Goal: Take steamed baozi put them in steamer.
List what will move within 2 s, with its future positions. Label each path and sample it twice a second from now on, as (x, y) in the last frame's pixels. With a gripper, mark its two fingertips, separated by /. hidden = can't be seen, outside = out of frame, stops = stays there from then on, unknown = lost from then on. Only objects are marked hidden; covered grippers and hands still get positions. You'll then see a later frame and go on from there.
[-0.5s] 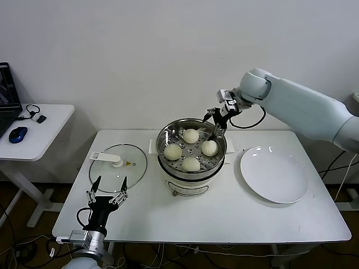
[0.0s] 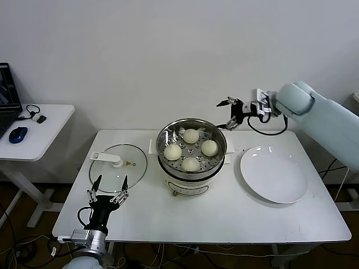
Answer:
robot's right gripper: (216, 107)/(215, 128) (236, 99)/(223, 119) (258, 119)/(238, 130) (262, 159)/(240, 163) (260, 175)/(238, 177)

